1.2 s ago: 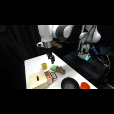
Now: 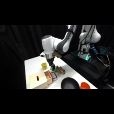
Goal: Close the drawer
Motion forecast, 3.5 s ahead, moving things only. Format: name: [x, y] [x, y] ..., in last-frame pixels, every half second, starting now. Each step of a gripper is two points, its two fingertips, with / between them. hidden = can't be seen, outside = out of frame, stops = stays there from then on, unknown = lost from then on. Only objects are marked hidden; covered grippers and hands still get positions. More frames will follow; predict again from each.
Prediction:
wooden drawer with red front and black handle: [46, 78] [46, 78] [46, 79] [45, 79] [42, 80] [40, 80] stops
black robot gripper: [54, 71]/[52, 69] [54, 73]/[53, 73] [54, 76]/[53, 75] [54, 78]/[53, 77] [49, 78]/[49, 77] [47, 79]/[47, 78] [47, 74]/[46, 74] [48, 68]/[47, 68]

